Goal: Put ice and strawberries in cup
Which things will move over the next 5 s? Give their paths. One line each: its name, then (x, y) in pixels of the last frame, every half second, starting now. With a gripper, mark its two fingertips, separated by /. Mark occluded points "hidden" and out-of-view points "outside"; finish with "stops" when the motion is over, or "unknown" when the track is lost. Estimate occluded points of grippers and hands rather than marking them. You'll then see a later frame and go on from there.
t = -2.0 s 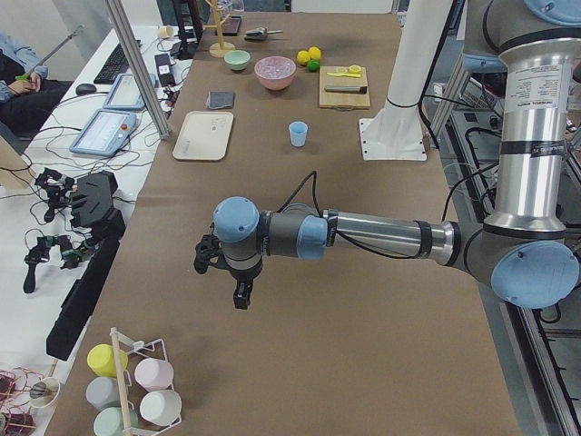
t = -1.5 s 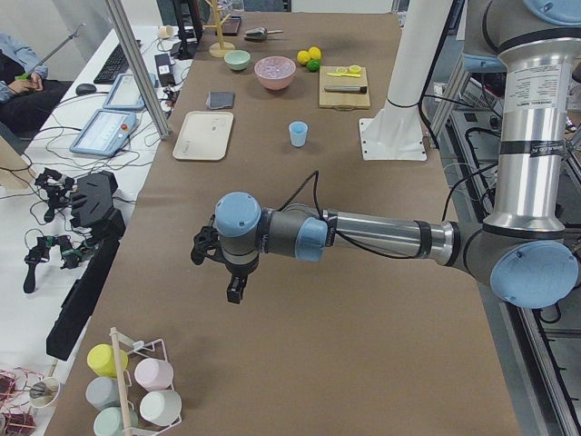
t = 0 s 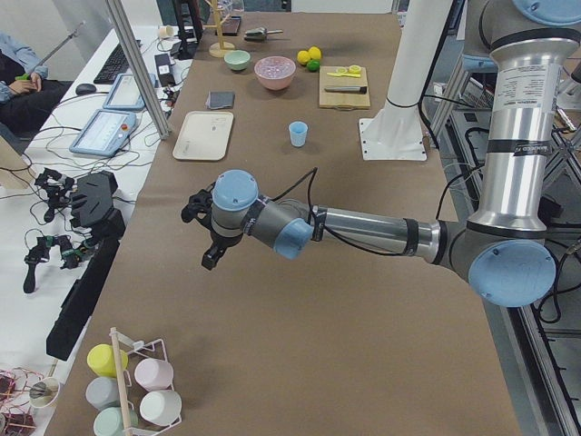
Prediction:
robot's left gripper: (213, 265)/(232, 240) (214, 247)/(231, 224) (215, 244)/(232, 220) stops
robot's right gripper: (284, 9)/(283, 4) (273, 25)/(276, 19) (268, 50)/(272, 43) (274, 63)/(277, 55) (281, 69)/(283, 61) stops

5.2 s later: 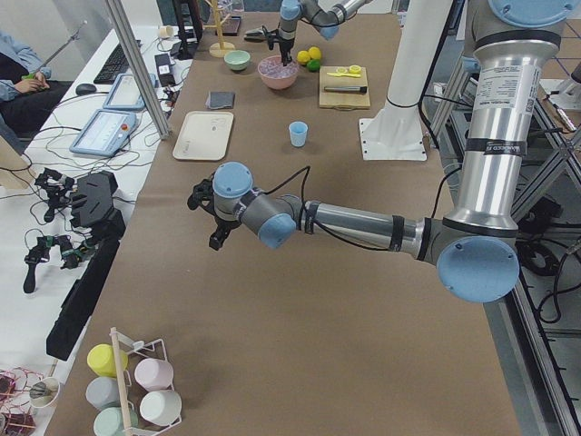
clear ice cube: (284, 66) (282, 64) (275, 64) (277, 80) (282, 97) (289, 112) (294, 122) hidden hidden hidden hidden
robot's right gripper: (285, 66)/(283, 63) (282, 64)/(281, 61) (276, 64)/(275, 60) (273, 74)/(274, 71) (282, 99)/(284, 96) (290, 117)/(292, 114) (293, 120)/(295, 117) (291, 120)/(296, 110) (279, 101)/(284, 90) (270, 78)/(273, 67) (275, 68)/(275, 57)

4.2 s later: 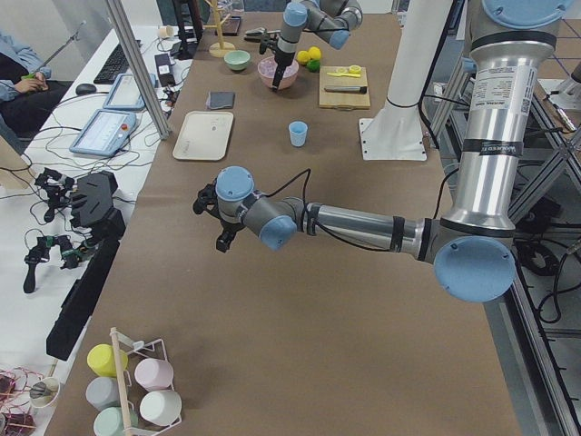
robot's right gripper: (274, 91)/(278, 79) (271, 72)/(273, 60) (278, 66)/(277, 54) (283, 63)/(279, 52) (286, 63)/(282, 56) (288, 65)/(285, 61) (290, 66)/(287, 61) (292, 66)/(288, 61) (292, 67)/(289, 63) (292, 67)/(289, 64) (283, 56)/(281, 53)

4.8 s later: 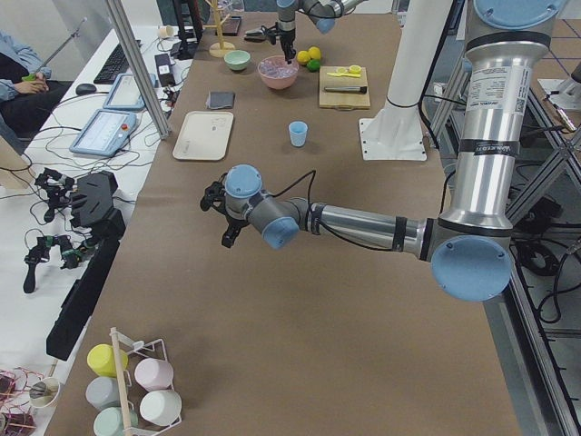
clear ice cube: (290, 64) (284, 69) (281, 75) (291, 94) (302, 113) hidden hidden hidden hidden hidden hidden
robot's right gripper: (289, 64)/(288, 62) (277, 52)/(276, 49) (281, 75)/(282, 72) (299, 100)/(301, 97) (308, 114)/(310, 111) (301, 119)/(303, 116) (297, 123)/(299, 120) (295, 120)/(302, 109) (283, 92)/(288, 81) (278, 70)/(279, 59) (285, 65)/(283, 55)

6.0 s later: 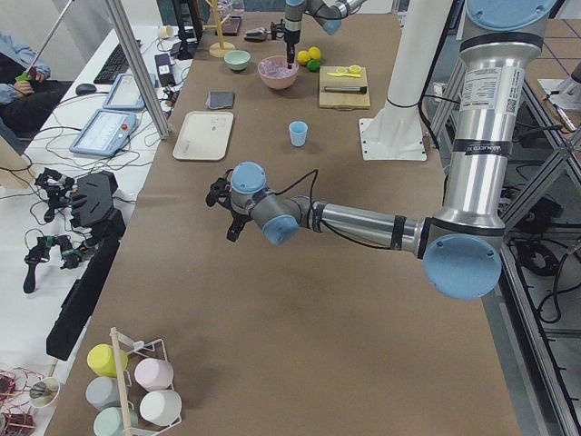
robot's right gripper: (289, 69)/(289, 63) (291, 73)/(292, 67) (293, 73)/(293, 68) (295, 74)/(295, 71) (295, 74)/(295, 72) (291, 66)/(292, 63) (286, 69)/(286, 66) (293, 97)/(294, 94) (297, 114)/(298, 111) (300, 119)/(300, 116) (297, 119)/(299, 111)

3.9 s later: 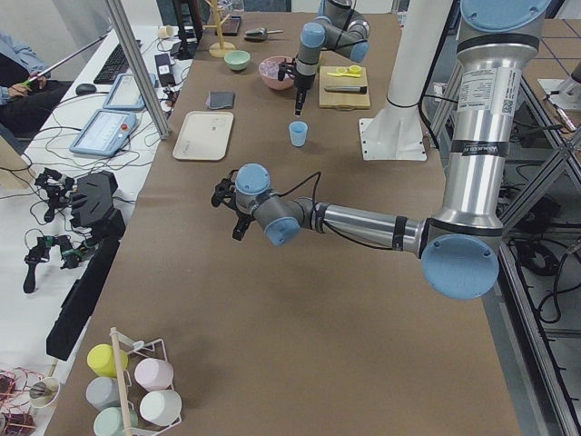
red strawberry: hidden hidden hidden hidden hidden hidden (271, 223) (271, 223) (271, 223) (269, 217) (266, 207)
robot's left gripper: (240, 236)/(252, 213) (240, 236)/(252, 213) (240, 236)/(252, 213) (240, 236)/(252, 213) (240, 231)/(250, 207) (253, 227)/(260, 206) (260, 230)/(266, 212) (267, 229)/(274, 213) (269, 228)/(274, 216) (266, 228)/(271, 217) (266, 227)/(270, 218)
robot's right gripper: (297, 113)/(297, 110) (299, 119)/(300, 116) (298, 120)/(300, 113) (281, 97)/(284, 84) (268, 57)/(267, 46) (270, 31)/(267, 21) (278, 19)/(274, 10) stops

